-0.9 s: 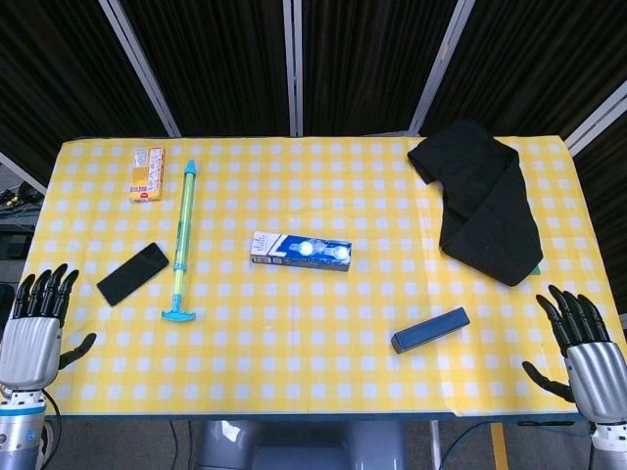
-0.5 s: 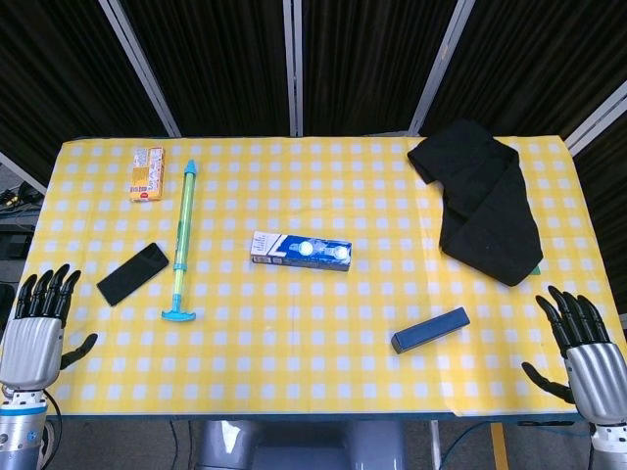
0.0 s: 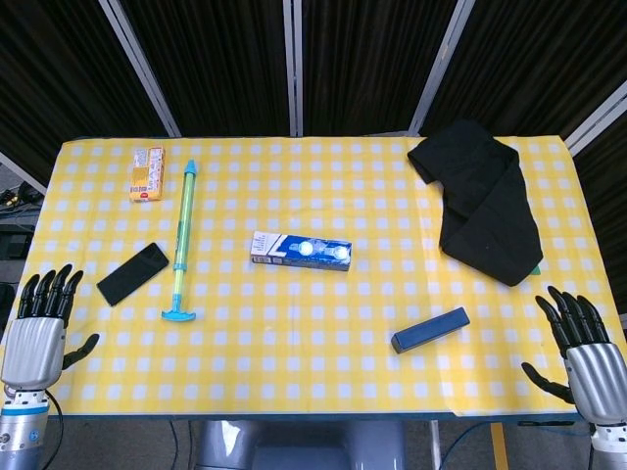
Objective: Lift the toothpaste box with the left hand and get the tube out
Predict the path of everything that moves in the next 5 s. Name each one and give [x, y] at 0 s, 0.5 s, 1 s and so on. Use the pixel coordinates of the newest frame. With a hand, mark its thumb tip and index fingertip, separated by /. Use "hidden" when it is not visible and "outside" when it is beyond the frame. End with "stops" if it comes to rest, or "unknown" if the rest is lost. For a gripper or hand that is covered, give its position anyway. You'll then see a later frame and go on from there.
blue and white toothpaste box: [301, 252] [301, 252] [301, 252] [301, 252] [301, 252] [301, 252] [301, 252] [299, 251] [290, 230] [305, 209] [324, 207]
left robot hand: [97, 335]/[81, 271] [120, 320]/[112, 256] [189, 275]/[199, 214] [249, 253]/[268, 196] [292, 261]/[313, 209] [312, 271]/[332, 221] [319, 275]/[338, 231] [322, 272]/[340, 243] [313, 254]/[332, 224] [319, 237]/[338, 192] [328, 236]/[347, 193]
right robot hand: [523, 364]/[537, 297] [528, 361]/[544, 293] [541, 353]/[565, 284] [553, 346]/[583, 277] [563, 342]/[597, 273] [568, 340]/[605, 271] [573, 340]/[611, 272] stops

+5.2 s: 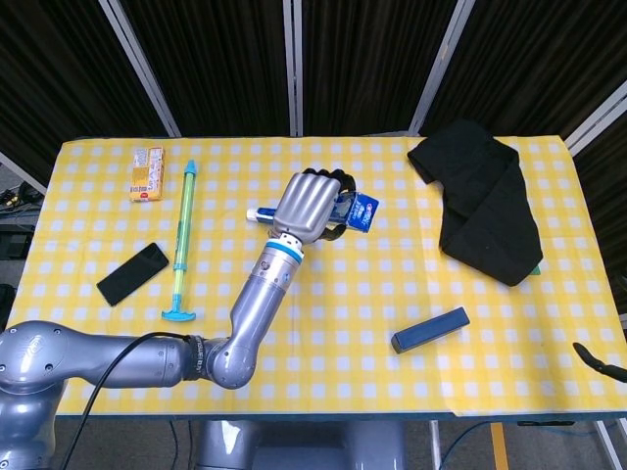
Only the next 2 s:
blue and white toothpaste box: [332, 207] [330, 217] [299, 251] [304, 277] [304, 277]
left robot hand: [332, 236]/[351, 194] [327, 248]/[349, 204] [287, 276]/[312, 228] [257, 294]/[280, 229] [201, 299]/[215, 230]
right robot hand: [574, 344]/[614, 277] [572, 345]/[611, 277] [565, 347]/[603, 277] [557, 349]/[591, 280] [550, 352]/[578, 282]

